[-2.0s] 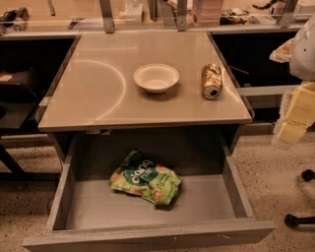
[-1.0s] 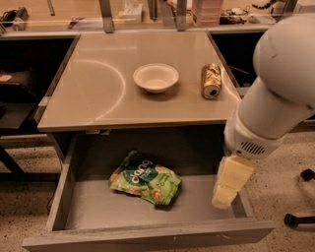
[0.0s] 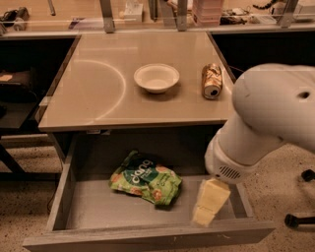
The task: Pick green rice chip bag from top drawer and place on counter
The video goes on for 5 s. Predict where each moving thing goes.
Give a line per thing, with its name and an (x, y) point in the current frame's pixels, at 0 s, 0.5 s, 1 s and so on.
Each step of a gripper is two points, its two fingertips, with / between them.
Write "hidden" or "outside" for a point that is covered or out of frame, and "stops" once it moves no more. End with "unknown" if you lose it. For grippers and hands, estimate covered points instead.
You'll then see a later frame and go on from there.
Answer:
robot gripper: (199, 225)/(210, 154) (184, 229)/(196, 159) (169, 233)/(182, 164) (157, 222)/(172, 156) (150, 215)/(167, 150) (145, 209)/(163, 148) (146, 203)/(164, 154) (147, 202)/(166, 158) (146, 201)/(165, 159) (144, 202)/(163, 163) (142, 204)/(161, 167)

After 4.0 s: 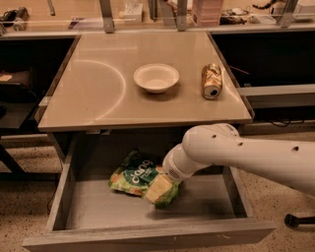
green rice chip bag: (145, 179) (145, 179) (145, 179) (144, 179) (142, 179) (142, 178) (144, 176) (143, 172) (140, 169) (140, 170) (132, 172)
robot gripper: (146, 201)/(165, 159) (144, 202)/(163, 163) (142, 204)/(161, 167) (142, 202)/(158, 171) (143, 197)/(155, 176) (144, 194)/(153, 179) (146, 188)/(153, 178) (146, 182)/(153, 171) (143, 181)/(150, 167) (142, 182)/(149, 168) (136, 185)/(143, 170)

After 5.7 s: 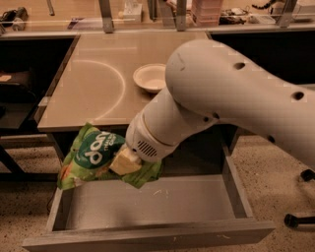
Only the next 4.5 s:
green rice chip bag: (108, 158) (94, 141) (85, 124) (85, 109) (87, 96) (84, 90) (83, 86) (84, 85) (84, 85) (83, 89)
robot gripper: (113, 170)/(121, 154) (98, 150)/(106, 135) (89, 132)/(96, 118) (88, 118)/(96, 104) (90, 104)/(96, 92) (87, 96)/(94, 85) (85, 91)/(92, 80) (86, 89)/(93, 79) (86, 89)/(93, 79) (82, 94)/(94, 77)

